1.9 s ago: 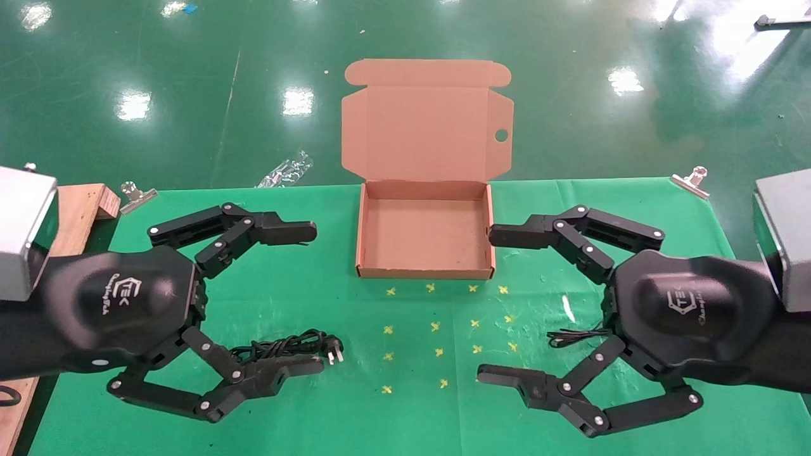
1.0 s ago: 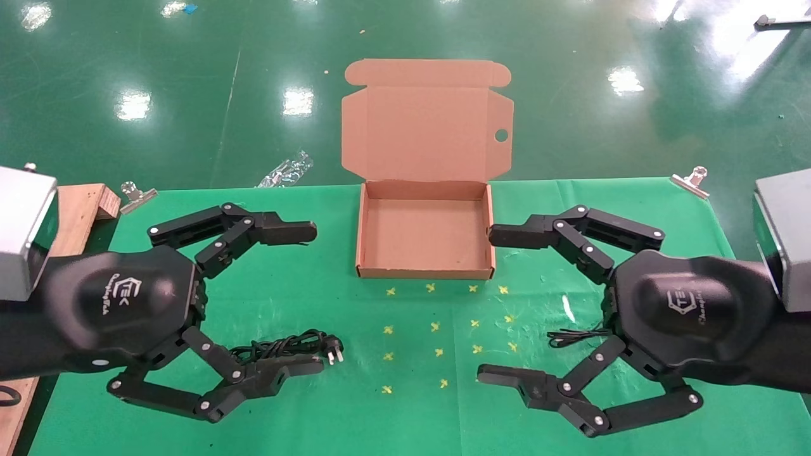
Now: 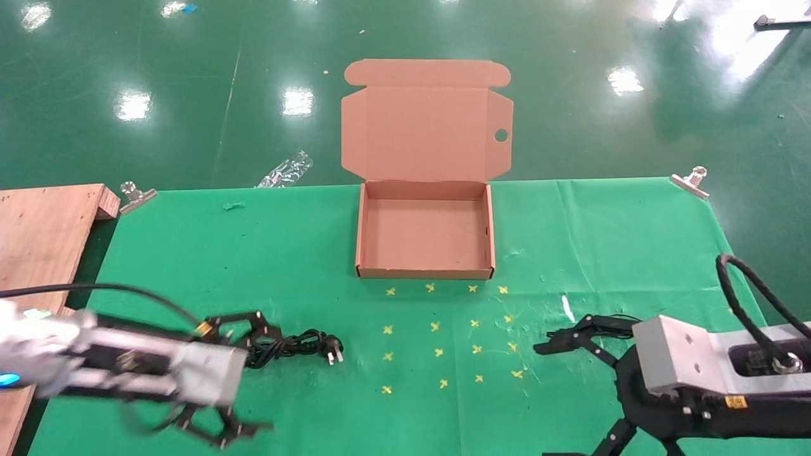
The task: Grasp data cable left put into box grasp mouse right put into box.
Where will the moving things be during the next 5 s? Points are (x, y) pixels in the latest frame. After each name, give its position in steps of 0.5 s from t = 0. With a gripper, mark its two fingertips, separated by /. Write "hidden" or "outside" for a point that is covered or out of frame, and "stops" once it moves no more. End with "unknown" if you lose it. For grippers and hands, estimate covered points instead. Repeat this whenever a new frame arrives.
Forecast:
bundled black power cable: (275, 350) (275, 350) (275, 350) (275, 350) (275, 350) (275, 350) (275, 350) (275, 350) (276, 350) (275, 349) (351, 255)
black wired mouse: (688, 350) (688, 350) (688, 350) (688, 350) (688, 350) (688, 350) (688, 350) (688, 350) (690, 350) (695, 353) (666, 303)
robot's left gripper: (274, 413)/(289, 348) (279, 385)/(289, 333) (283, 372)/(292, 322) (273, 379)/(284, 328) (273, 380)/(284, 329) (273, 380)/(284, 329) (273, 379)/(284, 330) (277, 373)/(285, 336) (282, 363)/(285, 346) (280, 349)/(283, 338) (339, 264)/(341, 254)
robot's right gripper: (551, 432)/(543, 346) (562, 425)/(555, 343) (576, 442)/(568, 361) (603, 451)/(592, 375) (633, 384)/(624, 327) (617, 353)/(610, 304) (615, 350)/(609, 303) (612, 347)/(607, 308) (608, 337)/(606, 319) (611, 320)/(610, 315) (648, 241)/(648, 237)

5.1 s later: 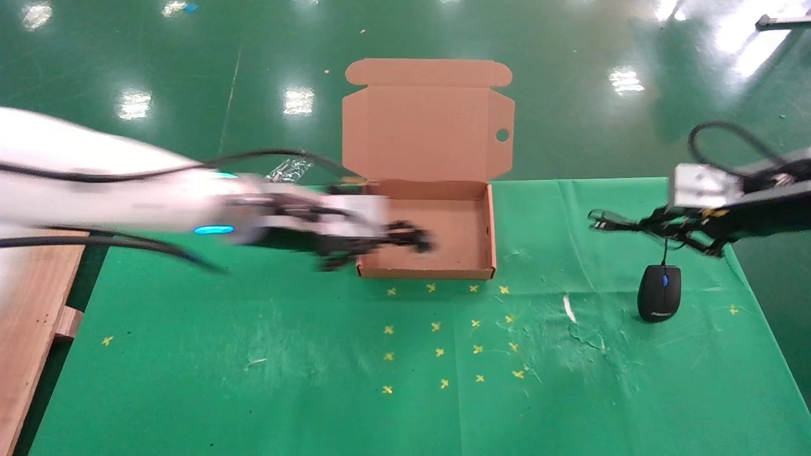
bundled black power cable: (370, 232) (431, 234) stops
black wired mouse: (659, 290) (641, 217) (573, 215) (486, 196) (437, 218) (423, 249) stops
robot's left gripper: (366, 252)/(367, 241) (424, 241)/(425, 231) (410, 224)/(411, 211) (296, 161)/(290, 132) (281, 161)/(270, 119) (279, 162)/(268, 116) (280, 162)/(269, 117) (280, 162)/(269, 117) (280, 162)/(269, 117) (293, 197)/(279, 155) (330, 260)/(311, 220)
robot's right gripper: (655, 226)/(655, 223) (673, 185)/(673, 181) (622, 159)/(623, 155) (527, 142)/(527, 138) (438, 183)/(438, 179) (454, 202)/(454, 198) (452, 205)/(452, 194) (440, 227)/(446, 195) (443, 246)/(457, 193) (462, 271)/(480, 202) (498, 332)/(508, 235)

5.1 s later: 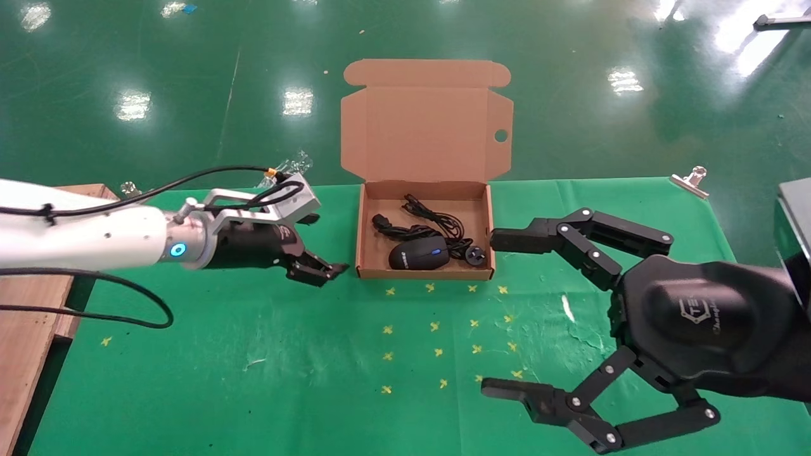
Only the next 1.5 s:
robot's left gripper: (337, 268)/(318, 228) (359, 290)/(340, 243) (341, 318)/(329, 243) (297, 373)/(298, 258)

